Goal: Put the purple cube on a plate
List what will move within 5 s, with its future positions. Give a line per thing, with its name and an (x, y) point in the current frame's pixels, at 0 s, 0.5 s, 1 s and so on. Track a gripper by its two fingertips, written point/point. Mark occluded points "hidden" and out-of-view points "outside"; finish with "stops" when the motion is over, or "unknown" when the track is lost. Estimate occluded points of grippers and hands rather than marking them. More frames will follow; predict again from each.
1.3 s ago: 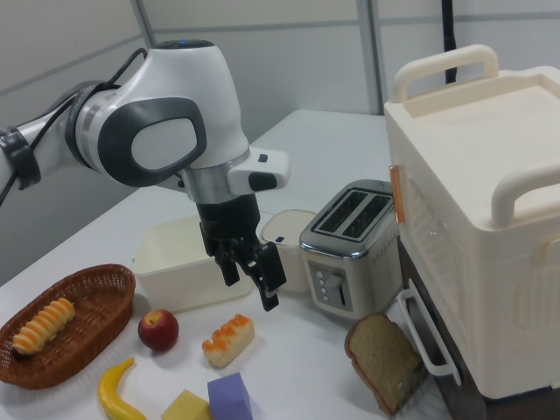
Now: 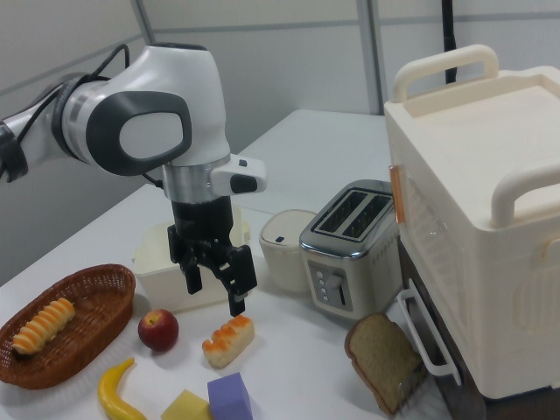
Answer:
purple cube: (230, 401) (230, 401) (230, 401) (230, 401) (230, 400) (229, 401) (230, 410) (230, 418) (233, 418) (237, 418) (240, 416)
yellow cube: (187, 414) (187, 414) (187, 414) (187, 414) (186, 414) (184, 415) (180, 415) stops
gripper: (237, 312)/(198, 292) (241, 314)/(201, 295) (264, 322)/(219, 309) (284, 349)/(235, 342) (279, 389)/(230, 386) (250, 386)/(202, 387) (244, 399)/(203, 402) (251, 403)/(240, 404) (264, 401)/(229, 398) (244, 416)/(191, 413) outside

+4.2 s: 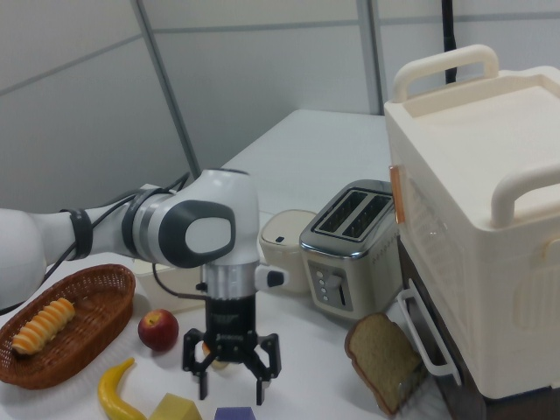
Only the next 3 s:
gripper: (259, 402)/(210, 398) outside outside outside outside outside (297, 337)/(255, 324)

